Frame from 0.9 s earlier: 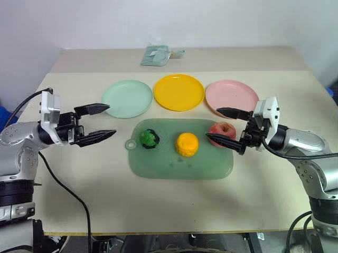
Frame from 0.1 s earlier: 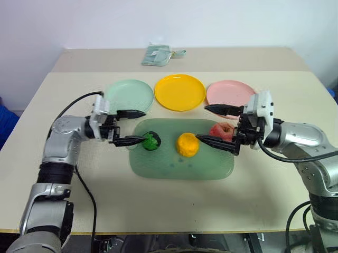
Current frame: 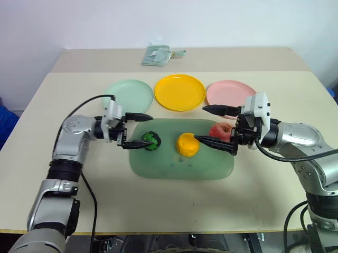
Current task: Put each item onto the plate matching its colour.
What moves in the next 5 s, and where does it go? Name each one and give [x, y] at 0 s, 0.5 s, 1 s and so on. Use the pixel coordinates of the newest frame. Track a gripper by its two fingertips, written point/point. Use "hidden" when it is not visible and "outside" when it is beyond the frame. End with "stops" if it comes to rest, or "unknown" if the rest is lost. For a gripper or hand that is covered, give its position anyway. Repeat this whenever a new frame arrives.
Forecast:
green toy vegetable: [151, 141] [146, 121] [140, 101] [125, 85] [125, 92] [127, 94] stops
yellow round cake: [187, 144] [187, 144] [187, 144] [187, 144] [184, 144] [185, 144] [184, 93] [168, 87] [166, 91] stops
red apple: [222, 134] [222, 134] [222, 134] [222, 134] [219, 134] [220, 133] [220, 133] [215, 130] [215, 130] [218, 116] [221, 99]
left gripper: [154, 118]/[154, 143] [149, 106]/[152, 123] [144, 93]/[151, 104] [123, 81]/[137, 85] [129, 81]/[142, 94] [131, 104]/[137, 123] [129, 96]/[139, 114] [122, 91]/[134, 109] [130, 107]/[134, 127] [132, 108]/[136, 128] [133, 104]/[138, 123]
right gripper: [202, 108]/[193, 136] [202, 103]/[192, 130] [203, 97]/[191, 125] [197, 86]/[182, 110] [190, 111]/[180, 134] [187, 131]/[181, 151] [188, 87]/[177, 101] [188, 73]/[174, 81] [209, 101]/[198, 118] [219, 100]/[208, 116] [226, 91]/[213, 102]

